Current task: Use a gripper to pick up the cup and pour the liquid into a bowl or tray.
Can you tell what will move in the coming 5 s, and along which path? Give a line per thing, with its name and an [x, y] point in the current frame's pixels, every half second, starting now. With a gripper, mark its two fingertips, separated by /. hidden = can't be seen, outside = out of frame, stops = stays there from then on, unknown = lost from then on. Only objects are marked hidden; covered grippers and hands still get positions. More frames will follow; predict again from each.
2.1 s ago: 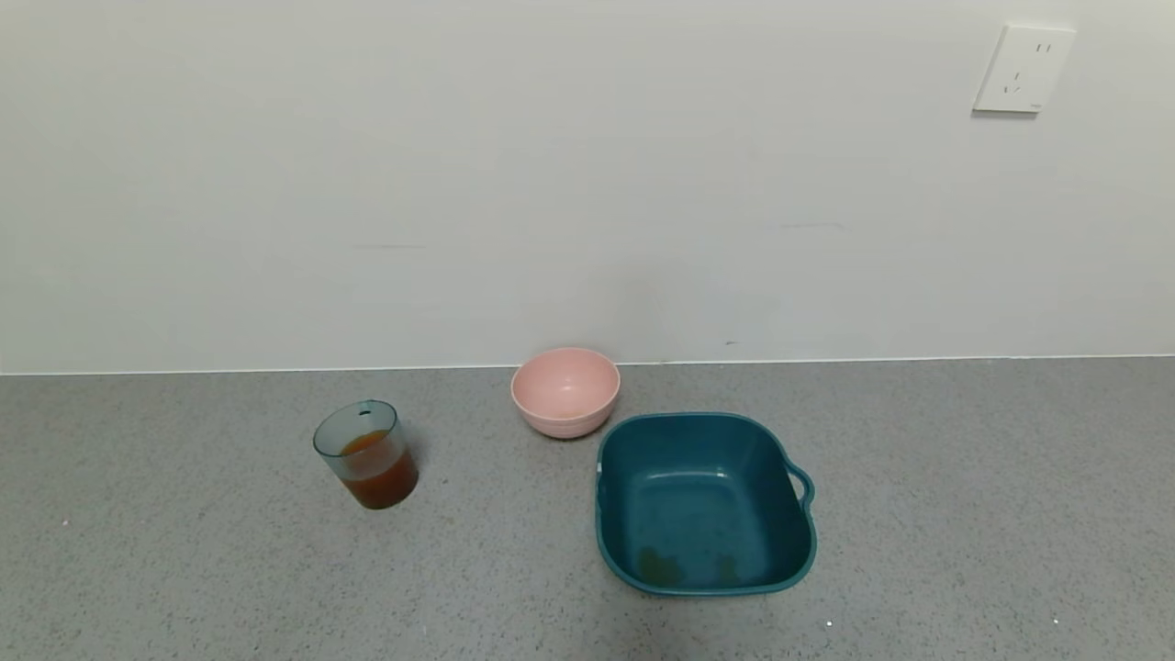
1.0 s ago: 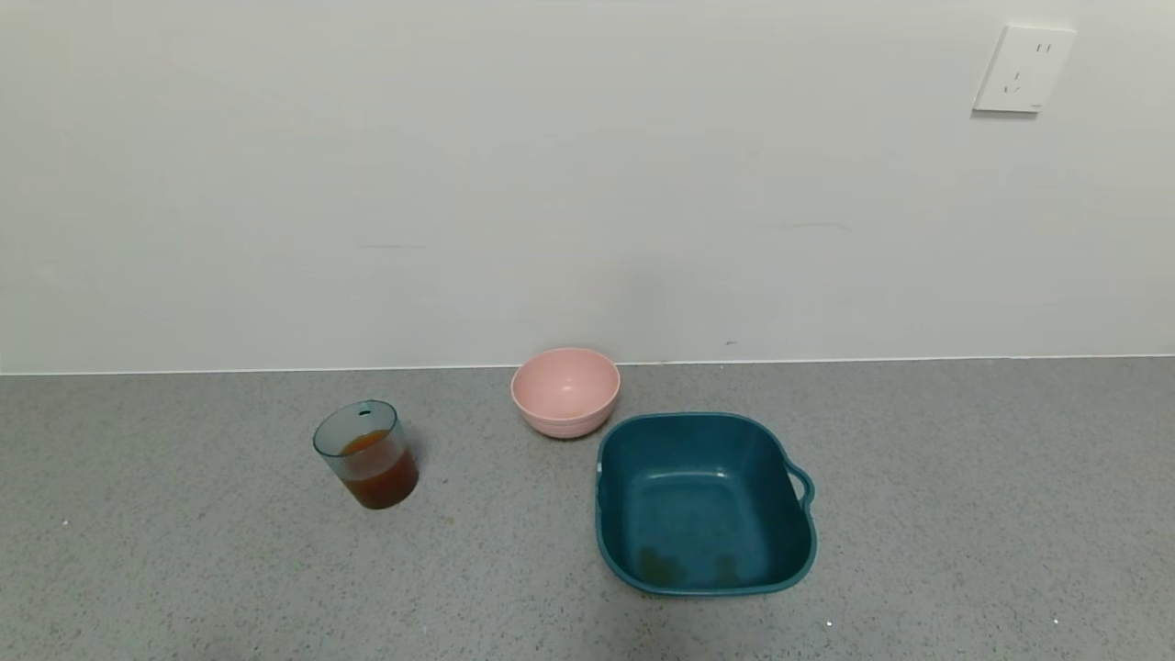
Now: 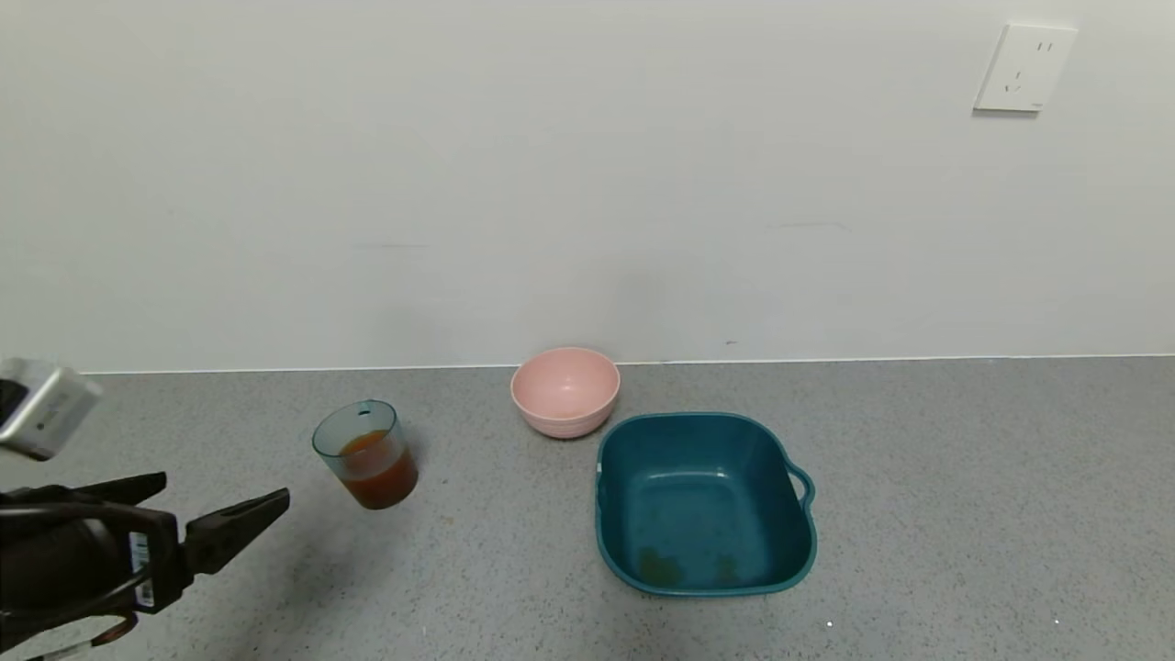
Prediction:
robot's left gripper: [135, 480]/[262, 493] [227, 504]/[331, 514] [278, 504]/[370, 512] [302, 491]/[389, 497] [317, 489]/[400, 493] [322, 491]/[403, 492] [332, 462]/[412, 463] [338, 461]/[416, 462] [340, 456]/[418, 458] [351, 458]/[408, 459] [348, 454]/[405, 455]

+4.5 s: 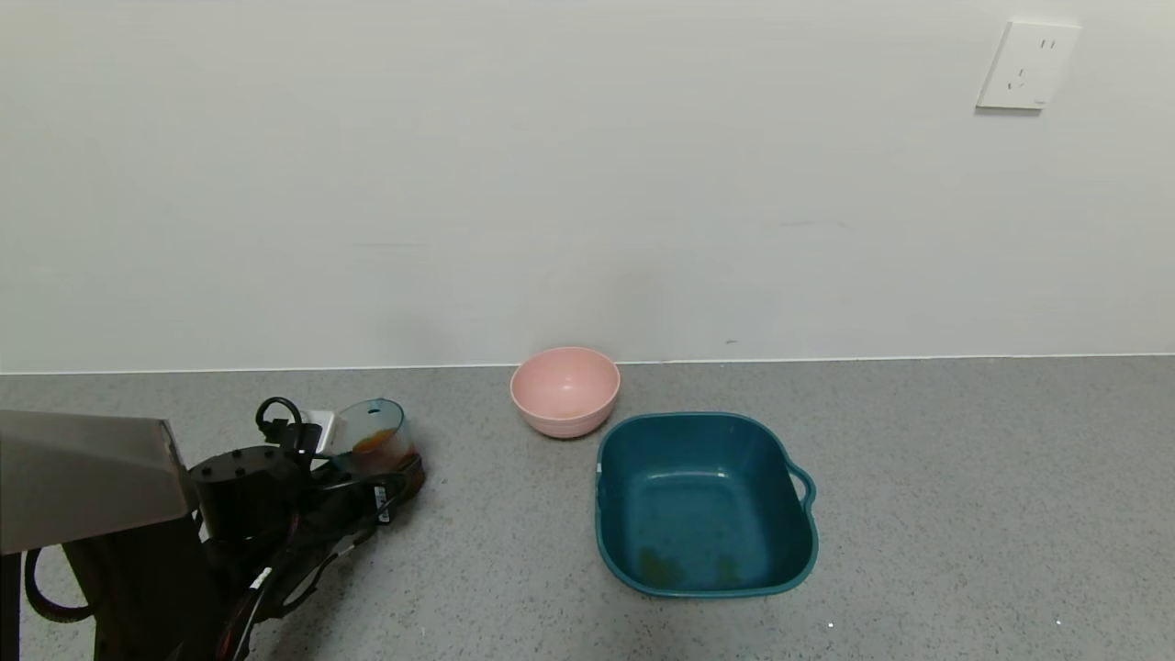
translucent blue cup: [373, 452] [371, 435] [370, 418] [374, 398] [398, 368] [422, 337] [445, 324] [467, 326] [481, 324] [490, 322] [496, 323]
robot's left gripper: [351, 458]/[408, 459] [347, 453]/[405, 454] [343, 441]/[402, 442] [342, 405]/[402, 410] [346, 342]/[408, 353] [374, 315]/[434, 332] [403, 316]/[457, 341] [426, 311]/[475, 341] [441, 309]/[486, 343] [457, 305]/[500, 341] [460, 305]/[502, 342]

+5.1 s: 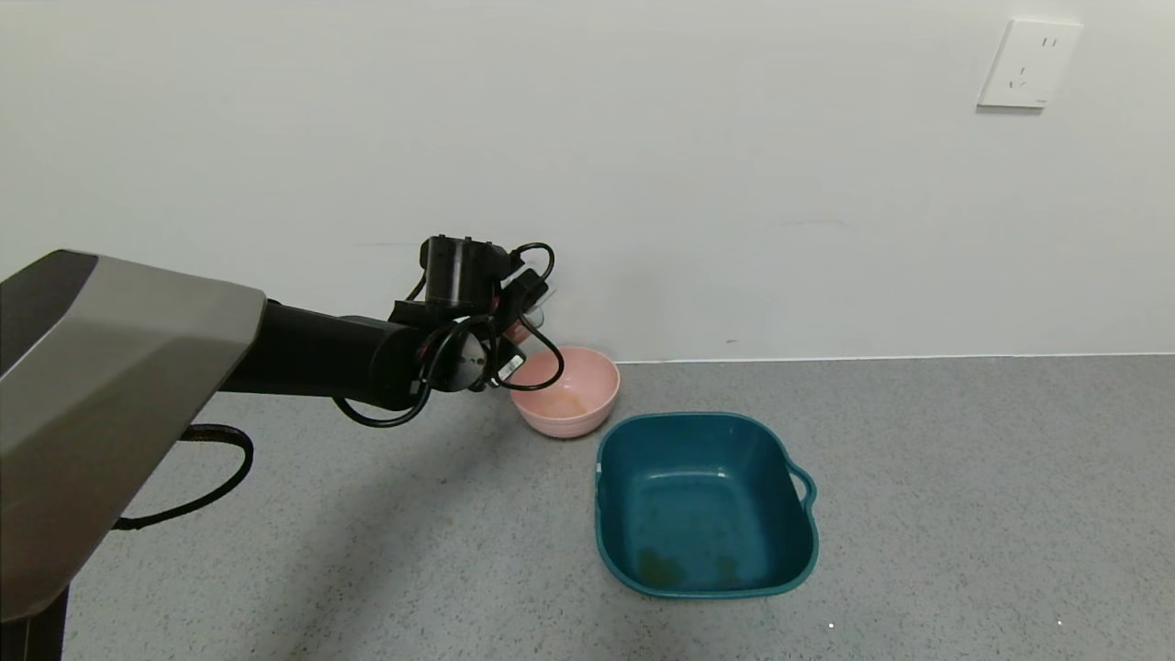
robot's left gripper: [463, 306]/[503, 343] [465, 315]/[501, 356] [467, 308]/[500, 351] [471, 313]/[502, 358] [470, 314]/[497, 361] [470, 311]/[492, 360] [466, 306]/[484, 358] [474, 296]/[486, 349] [479, 288]/[486, 342] [480, 274]/[484, 329] [481, 267]/[479, 323]

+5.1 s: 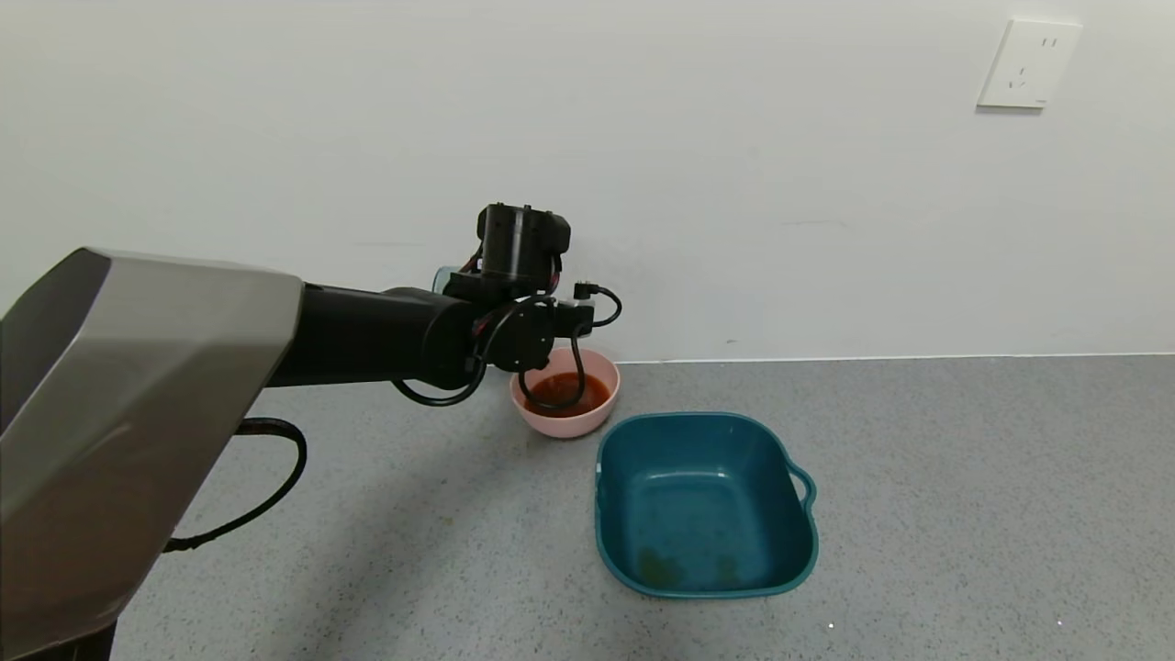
translucent blue cup: [496, 307] [499, 307] [501, 307] [503, 308] [507, 310] [504, 310] [492, 313] [470, 315] [431, 316] [404, 314] [395, 329]
robot's left gripper: [481, 266]/[479, 323] [484, 267]/[481, 323] [486, 268]/[482, 324] [487, 268]/[484, 325] [490, 267]/[493, 324] [482, 271]/[499, 326] [456, 268]/[491, 316] [430, 294]/[483, 326] [396, 315]/[457, 336] [370, 311]/[433, 321] [369, 324]/[430, 325]

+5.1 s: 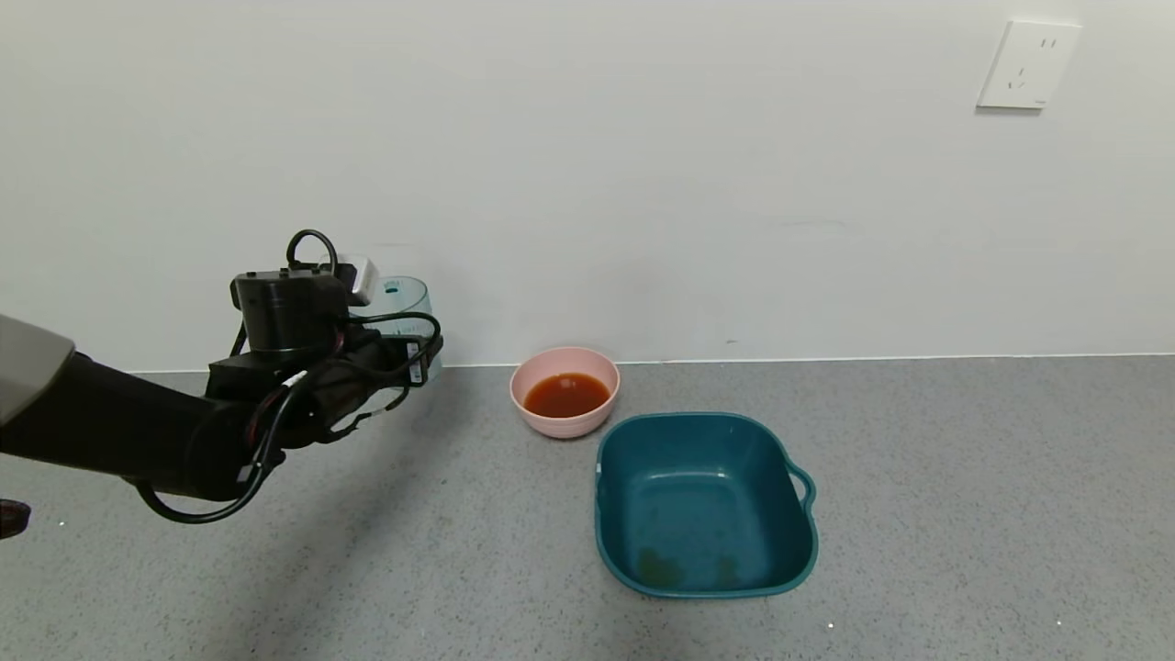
translucent blue cup: [393, 334] [392, 364] [397, 393] [404, 408] [407, 416] stops
robot's left gripper: [366, 335]/[426, 336] [365, 364]/[422, 362] [372, 399]/[428, 397] [378, 411]/[432, 410] [382, 421]/[435, 419] [376, 423]/[441, 421] [369, 420]/[441, 418] [344, 413]/[425, 412] [281, 386]/[379, 385] [172, 380]/[298, 383] [3, 450]/[160, 464]

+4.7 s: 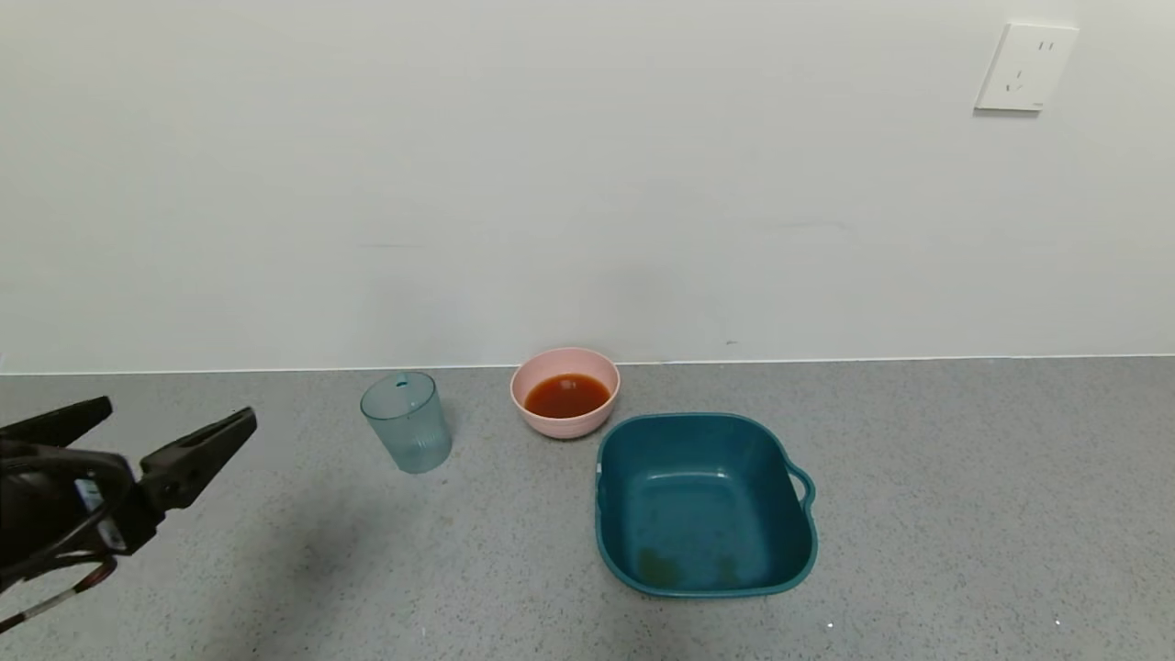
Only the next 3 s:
robot's left gripper: [104, 403]/[245, 409] outside/[71, 541] outside outside outside outside outside

